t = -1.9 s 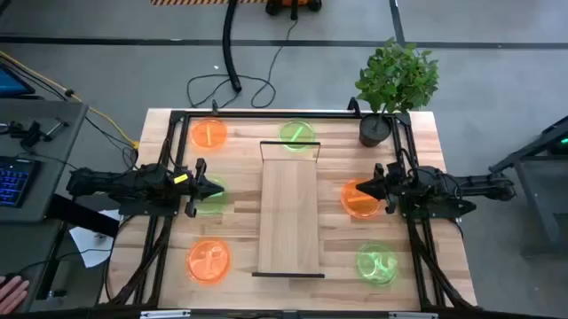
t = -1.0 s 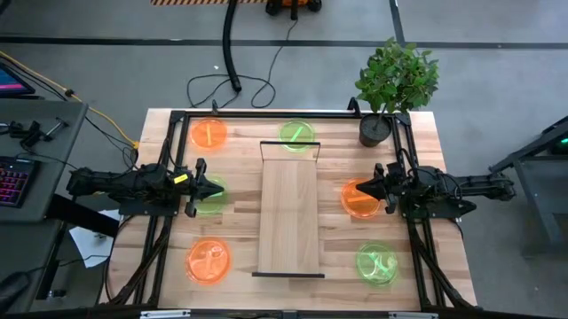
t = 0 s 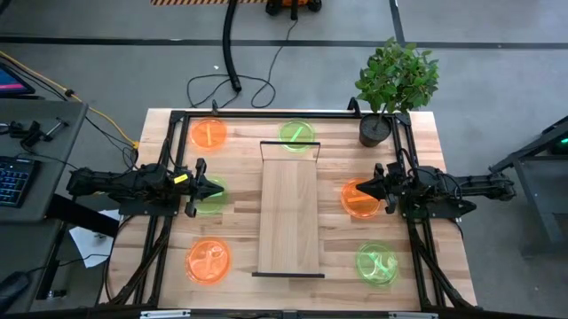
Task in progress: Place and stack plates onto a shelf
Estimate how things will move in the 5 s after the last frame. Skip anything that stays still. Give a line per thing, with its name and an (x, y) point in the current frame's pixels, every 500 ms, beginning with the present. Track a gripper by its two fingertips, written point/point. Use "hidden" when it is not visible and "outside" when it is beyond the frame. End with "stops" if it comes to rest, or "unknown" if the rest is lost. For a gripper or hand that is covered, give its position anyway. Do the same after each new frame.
orange plastic plate: (360, 198) (360, 198) (360, 198) (360, 198) (360, 198) (360, 198) (358, 197) (347, 195) stops
robot's right gripper: (357, 187)/(357, 187) (357, 187)/(357, 187) (357, 187)/(357, 187) (358, 177)/(358, 177) (360, 167)/(361, 166) (363, 202)/(371, 203) (363, 202)/(363, 202) (351, 199)/(351, 199) (371, 197)/(372, 197) (362, 193)/(369, 195) (357, 195)/(364, 197)

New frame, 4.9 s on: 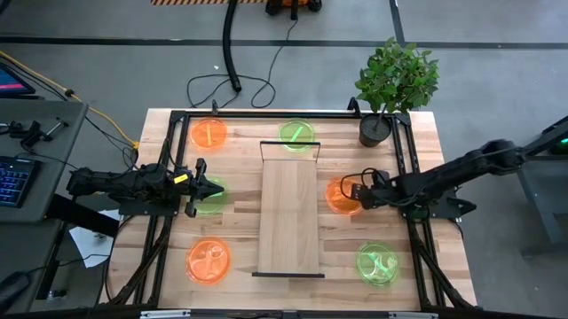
orange plastic plate: (344, 195) (343, 194) (343, 191) (344, 186) (319, 181) (294, 179) (285, 177) stops
robot's left gripper: (224, 190)/(224, 190) (224, 190)/(224, 190) (224, 190)/(224, 190) (224, 190)/(224, 190) (224, 190)/(224, 190) (224, 190)/(224, 190) (224, 190)/(224, 190) (224, 190)/(224, 190) (224, 190)/(224, 190) (224, 190)/(224, 190) (207, 156)/(207, 156)
robot's right gripper: (357, 195)/(365, 197) (361, 196)/(362, 196) (363, 187)/(363, 187) (366, 181)/(366, 181) (340, 177)/(340, 177) (315, 177)/(315, 177) (305, 177)/(305, 177) (310, 179)/(310, 179) (314, 173)/(320, 174) (343, 181)/(350, 178) (339, 182)/(345, 179)

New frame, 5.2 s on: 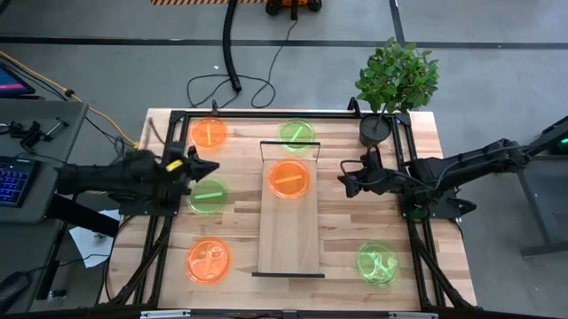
green plastic plate: (208, 196) (208, 196) (208, 196) (208, 196) (208, 196) (208, 196) (231, 191) (259, 193) (293, 214) (293, 225) (290, 222)
robot's left gripper: (221, 165)/(221, 165) (221, 191)/(225, 192) (217, 211)/(223, 212) (221, 206)/(226, 209) (220, 204)/(224, 208) (220, 206)/(221, 206) (234, 206)/(234, 206) (259, 207)/(259, 207) (276, 226)/(276, 226) (278, 238)/(278, 238) (278, 237)/(278, 238)

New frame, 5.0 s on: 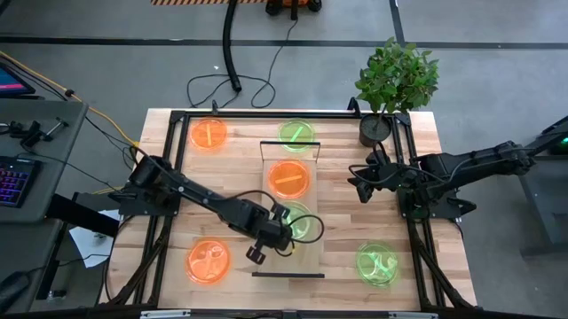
green plastic plate: (377, 263) (377, 263) (377, 263) (377, 263) (377, 263) (377, 263) (377, 263) (377, 263) (370, 251) (356, 233) (348, 226)
robot's left gripper: (278, 237)/(278, 238) (279, 236)/(277, 242) (280, 222)/(278, 228) (283, 179)/(283, 185) (262, 174)/(260, 180) (260, 179)/(257, 184) (260, 174)/(258, 178) (260, 169)/(259, 173) stops
robot's right gripper: (348, 180)/(353, 175) (348, 180)/(353, 175) (347, 179)/(352, 175) (346, 186)/(350, 182) (348, 203)/(351, 199) (352, 237)/(355, 233) (363, 254)/(368, 250) (371, 264)/(379, 261) (369, 256)/(377, 254) (343, 224)/(350, 220) (365, 211)/(373, 208)

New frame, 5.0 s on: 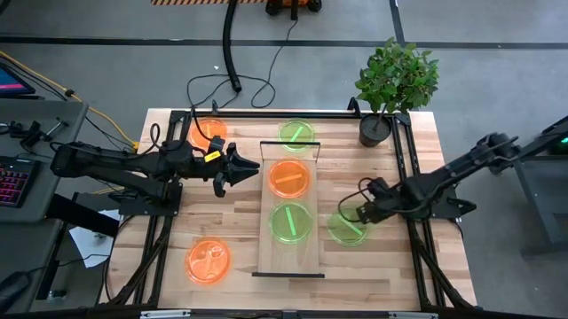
green plastic plate: (348, 226) (348, 226) (346, 226) (346, 225) (345, 226) (345, 226) (345, 226) (344, 226) (344, 232) (344, 238) (337, 236)
robot's right gripper: (365, 211)/(373, 208) (363, 216)/(370, 215) (359, 220)/(365, 219) (369, 217)/(369, 217) (364, 215)/(364, 215) (366, 215)/(366, 215) (354, 211)/(363, 209) (349, 212)/(355, 210) (354, 212)/(355, 211) (354, 217)/(354, 217) (362, 228)/(362, 228)

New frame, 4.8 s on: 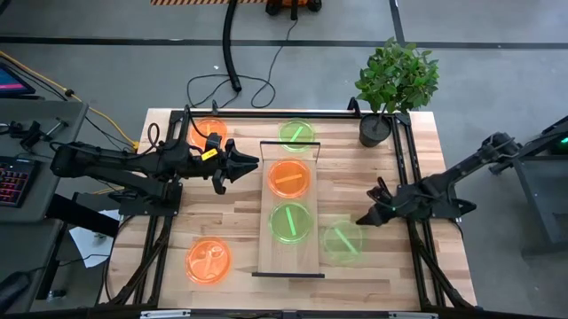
green plastic plate: (343, 241) (327, 229) (310, 217) (292, 221) (290, 226) (288, 230) stops
robot's left gripper: (259, 160)/(258, 165) (259, 160)/(258, 165) (259, 159)/(259, 163) (259, 158)/(259, 163) (259, 158)/(258, 163) (259, 158)/(258, 163) (259, 158)/(258, 163) (259, 157)/(258, 162) (252, 135)/(253, 140) (248, 113)/(247, 118) (240, 102)/(240, 106)
robot's right gripper: (357, 223)/(357, 223) (358, 223)/(358, 223) (333, 202)/(333, 202) (310, 209)/(310, 209) (310, 215)/(310, 215) (304, 216)/(305, 215) (303, 217)/(310, 211) (325, 186)/(332, 181) (317, 132)/(326, 132) (320, 128)/(329, 134) (311, 138)/(318, 144)

